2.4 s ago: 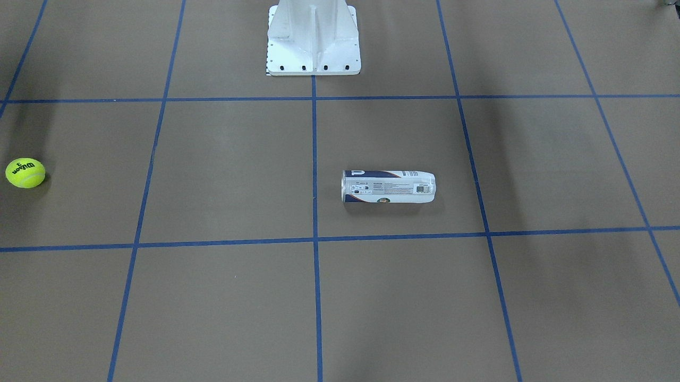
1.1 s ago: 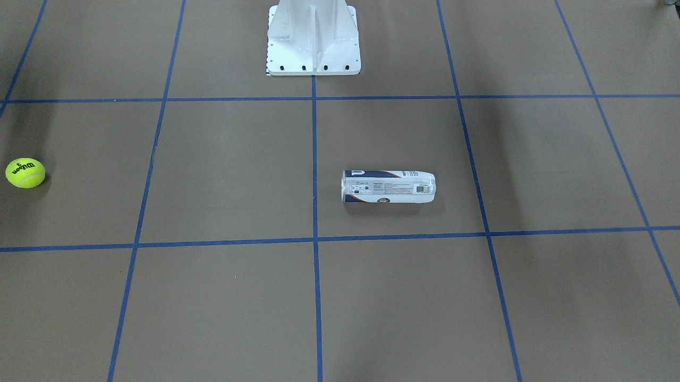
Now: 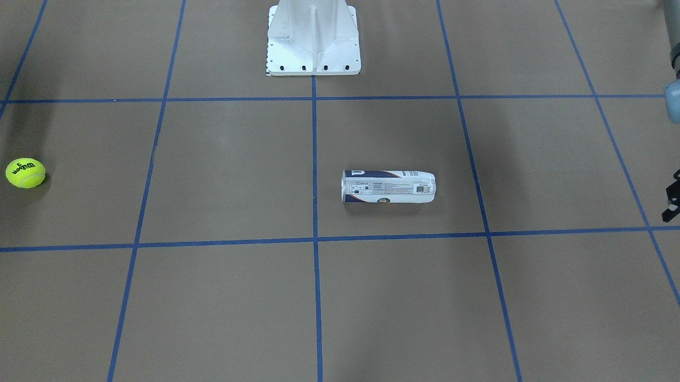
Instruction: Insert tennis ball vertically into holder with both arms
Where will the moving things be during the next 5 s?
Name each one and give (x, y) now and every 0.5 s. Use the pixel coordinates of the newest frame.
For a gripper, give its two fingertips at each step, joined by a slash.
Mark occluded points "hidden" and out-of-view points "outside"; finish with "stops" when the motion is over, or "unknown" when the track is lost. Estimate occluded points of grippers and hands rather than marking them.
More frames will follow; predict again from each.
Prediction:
robot's left gripper: outside/(664, 218) (616, 259)/(570, 231) (465, 250)/(433, 211) (408, 232)/(387, 190) (381, 212)/(373, 173) (365, 208)/(359, 173) (355, 205)/(352, 173) (350, 199)/(348, 169) stops

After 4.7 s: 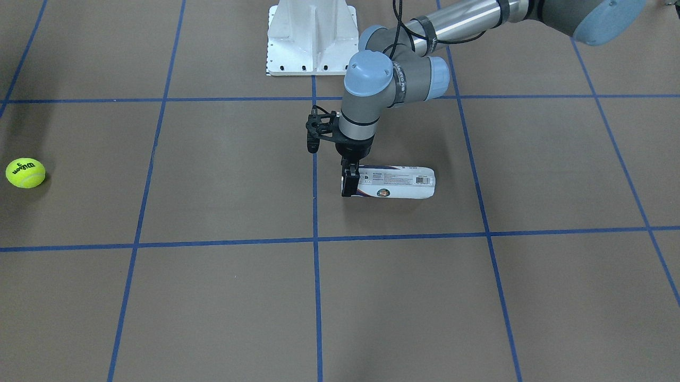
white tennis ball can: (389, 181) (389, 181) (386, 179) (378, 172) (369, 165) (347, 148) (307, 118) (277, 105) (268, 119) (275, 134) (286, 148)
robot's left gripper: (346, 195)/(346, 167) (347, 196)/(347, 168) (348, 197)/(348, 171) (348, 197)/(347, 174) (335, 187)/(335, 164) (304, 156)/(303, 131) (266, 120)/(262, 91) (244, 98)/(239, 65) (252, 113)/(243, 80) (274, 133)/(260, 101) (289, 160)/(274, 130)

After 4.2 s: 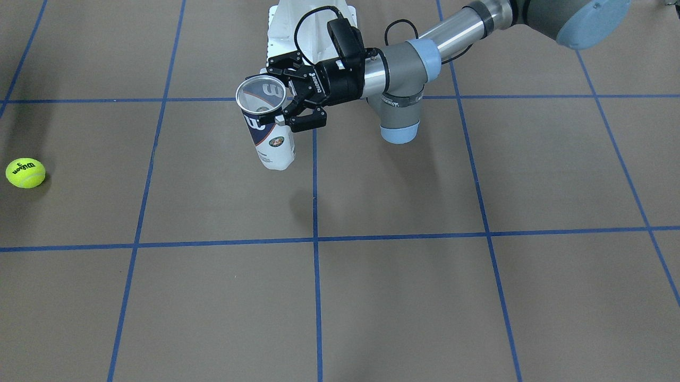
white tennis ball can: (268, 124) (278, 139) (289, 153) (299, 166) stops
robot's left gripper: (259, 118)/(248, 86) (279, 141)/(265, 110) (291, 164)/(276, 134) (295, 169)/(279, 140) stops
robot's right gripper: outside outside outside outside outside outside outside (16, 168)/outside (30, 173)/outside (44, 173)/(6, 172) (42, 177)/(14, 176)

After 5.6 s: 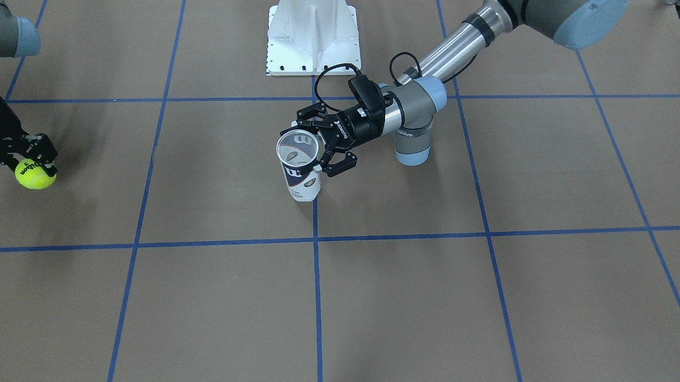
yellow tennis ball: (36, 173) (39, 171) (43, 168) (60, 159) (82, 148) (118, 135) (172, 120) (219, 120) (263, 125) (288, 128) (286, 128)
robot's right gripper: (53, 176)/(25, 176) (65, 180)/(36, 180) (60, 174)/(31, 175) (74, 162)/(42, 161) (97, 153)/(63, 150) (135, 141)/(101, 137) (191, 123)/(157, 119) (256, 127)/(222, 122) (303, 136)/(268, 130) stops

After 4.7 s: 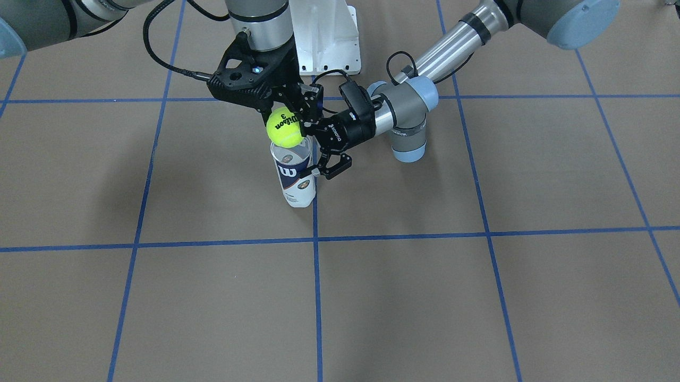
yellow tennis ball: (286, 127) (286, 129) (286, 132) (291, 159) (296, 186) (300, 203) stops
robot's left gripper: (298, 174)/(280, 140) (300, 177)/(282, 143) (301, 179)/(282, 145) (302, 179)/(283, 145) (302, 179)/(283, 145) (301, 179)/(282, 144) (302, 180)/(283, 146) (307, 189)/(287, 155) stops
robot's right gripper: (304, 135)/(272, 127) (304, 136)/(272, 128) (303, 139)/(272, 131) (305, 142)/(271, 133) (312, 139)/(267, 128) (308, 140)/(263, 130) (282, 156)/(235, 147) (223, 177)/(171, 170) (120, 201)/(62, 199) (23, 245)/outside outside

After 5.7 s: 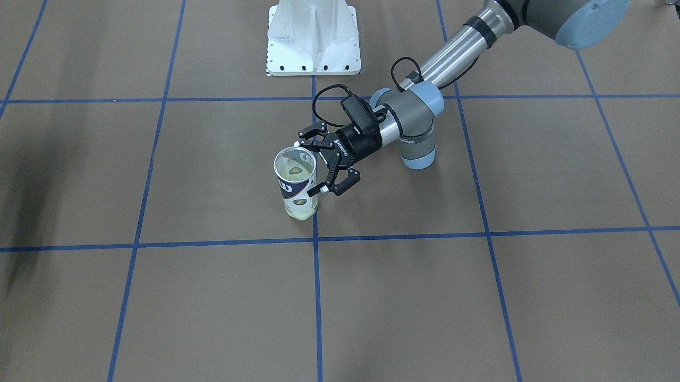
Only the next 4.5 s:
yellow Wilson 3 tennis ball: hidden hidden hidden hidden hidden hidden (130, 228) (207, 168) (251, 148) (277, 136)
robot's right gripper: outside outside outside outside (1, 323)/outside (52, 298)/(17, 298) (157, 229)/(125, 228) (237, 174)/(205, 170) (291, 146)/(258, 141) (303, 153)/(270, 147)

